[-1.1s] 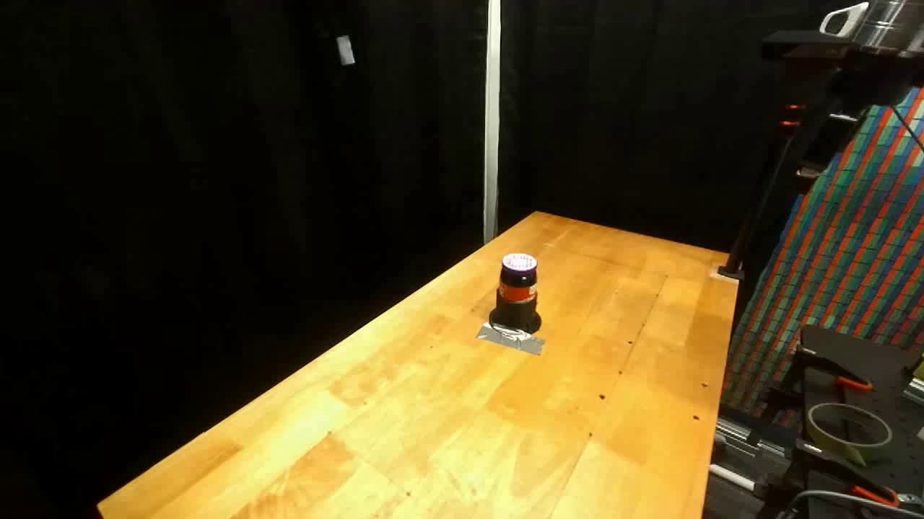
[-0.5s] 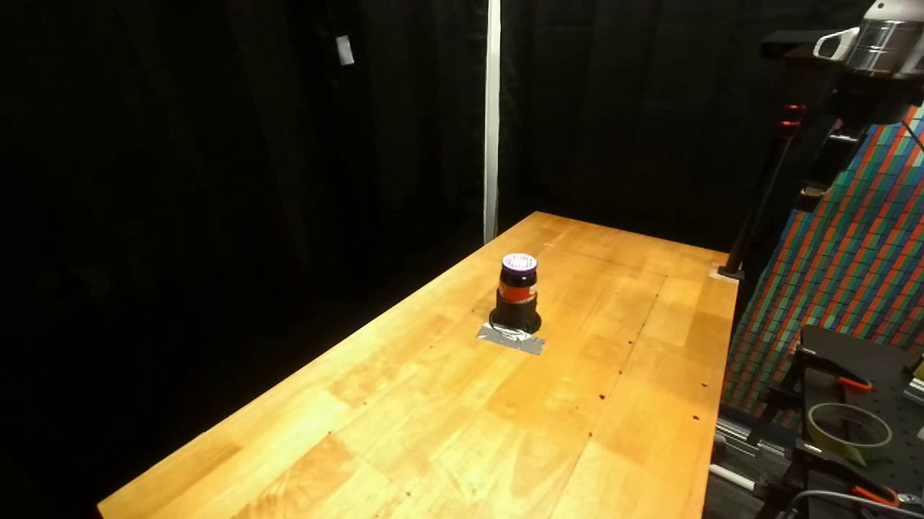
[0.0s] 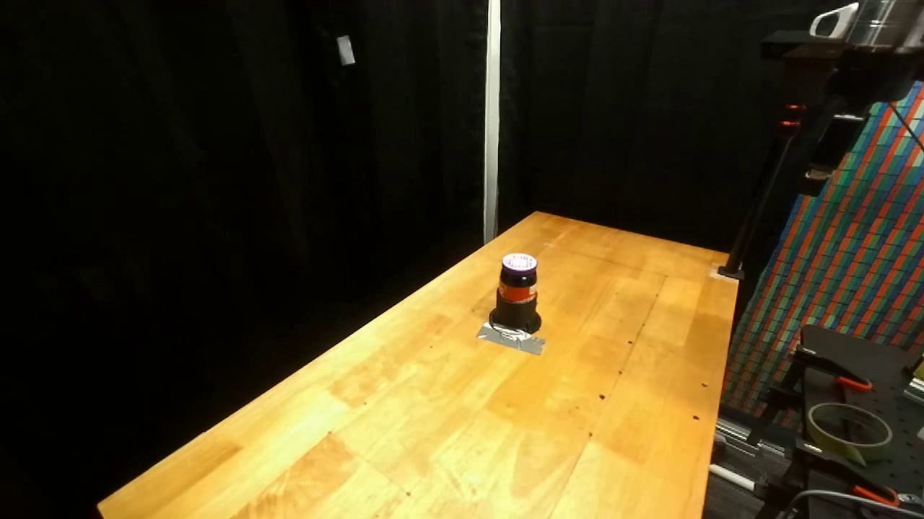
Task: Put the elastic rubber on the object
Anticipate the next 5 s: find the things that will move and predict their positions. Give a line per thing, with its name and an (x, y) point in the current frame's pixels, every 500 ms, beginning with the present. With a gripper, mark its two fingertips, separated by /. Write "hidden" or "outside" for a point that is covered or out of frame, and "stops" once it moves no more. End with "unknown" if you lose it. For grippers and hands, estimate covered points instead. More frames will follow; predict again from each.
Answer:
thin rubber band: (817, 174) (741, 158) (610, 189) (537, 224) (515, 243) (508, 254) (510, 263) (511, 266) (515, 269) (524, 270) (533, 274)
gripper: (819, 172)/(807, 193) (741, 148)/(736, 175) (612, 182)/(597, 210) (542, 219)/(517, 243) (529, 241)/(503, 263) (526, 254)/(497, 274) (525, 263)/(495, 281) (526, 262)/(497, 280) (528, 266)/(499, 286) (541, 264)/(514, 285) (565, 271)/(545, 290)

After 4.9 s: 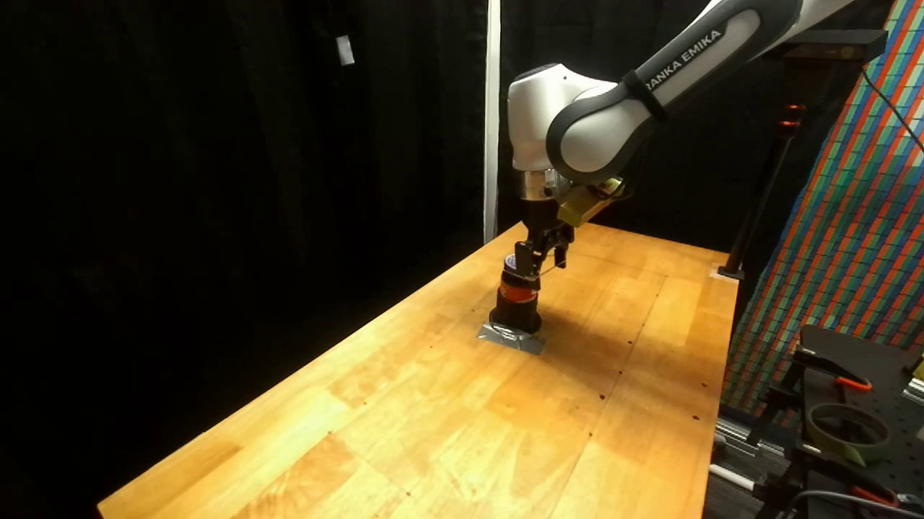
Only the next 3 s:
gripper: (560, 266)/(536, 287) (566, 285)/(557, 294) (553, 288)/(552, 289) (552, 278)/(550, 280) (550, 266)/(548, 268) (546, 277)/(544, 278) (541, 269)/(537, 270)

